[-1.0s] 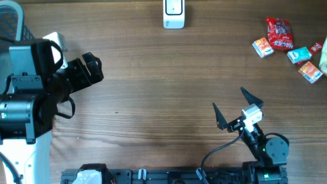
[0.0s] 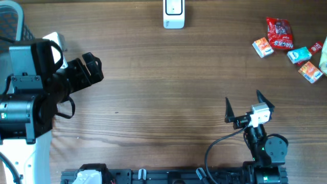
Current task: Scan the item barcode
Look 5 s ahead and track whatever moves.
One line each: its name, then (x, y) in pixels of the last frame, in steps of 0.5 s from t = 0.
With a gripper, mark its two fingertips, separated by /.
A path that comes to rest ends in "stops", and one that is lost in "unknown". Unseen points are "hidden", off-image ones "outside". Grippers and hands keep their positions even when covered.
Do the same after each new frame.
robot's left gripper: (67, 75)/(98, 63) (67, 75)/(98, 63) (67, 75)/(98, 63) (67, 75)/(98, 63) (66, 81)/(96, 69) (76, 93)/(108, 94) (91, 93)/(119, 99) (88, 92)/(117, 98) (88, 92)/(117, 97) (86, 92)/(115, 96) (84, 98)/(111, 97)
robot's right gripper: (228, 98)/(256, 91) (234, 95)/(262, 92) stops

